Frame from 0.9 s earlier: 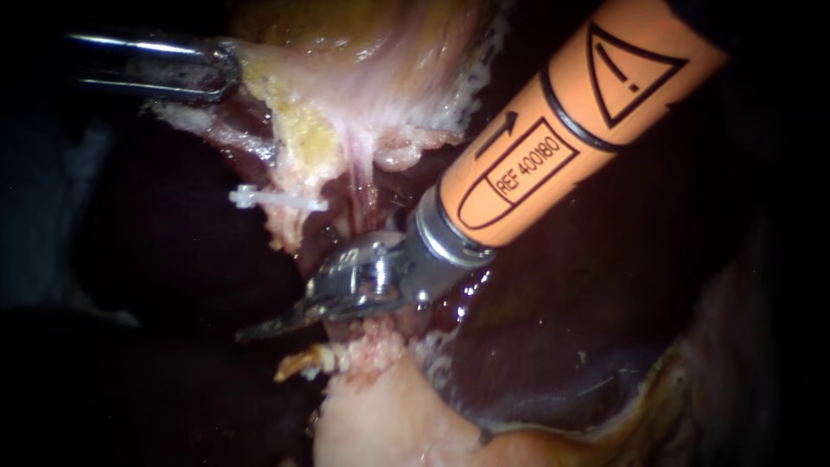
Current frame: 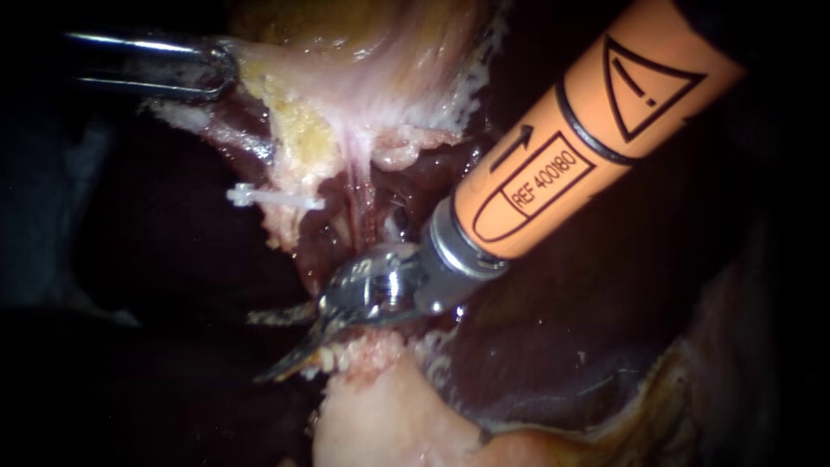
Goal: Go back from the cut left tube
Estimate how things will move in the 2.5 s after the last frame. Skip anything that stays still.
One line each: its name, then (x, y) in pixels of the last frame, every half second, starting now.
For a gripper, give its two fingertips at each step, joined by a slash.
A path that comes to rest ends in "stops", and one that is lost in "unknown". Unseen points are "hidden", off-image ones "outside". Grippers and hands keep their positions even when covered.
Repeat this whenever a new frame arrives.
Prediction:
gallbladder with clipped duct: (357, 77) (355, 75) (355, 75) (358, 74) (374, 78) (385, 84)
left gripper: (235, 53)/(228, 90) (233, 52)/(227, 88) (233, 52)/(227, 88) (239, 53)/(232, 89) (269, 66)/(261, 103) (297, 86)/(287, 121)
right gripper: (248, 318)/(254, 380) (341, 282)/(345, 362) (481, 244)/(480, 326) (515, 225)/(514, 307) (529, 218)/(528, 300) (529, 219)/(528, 300)

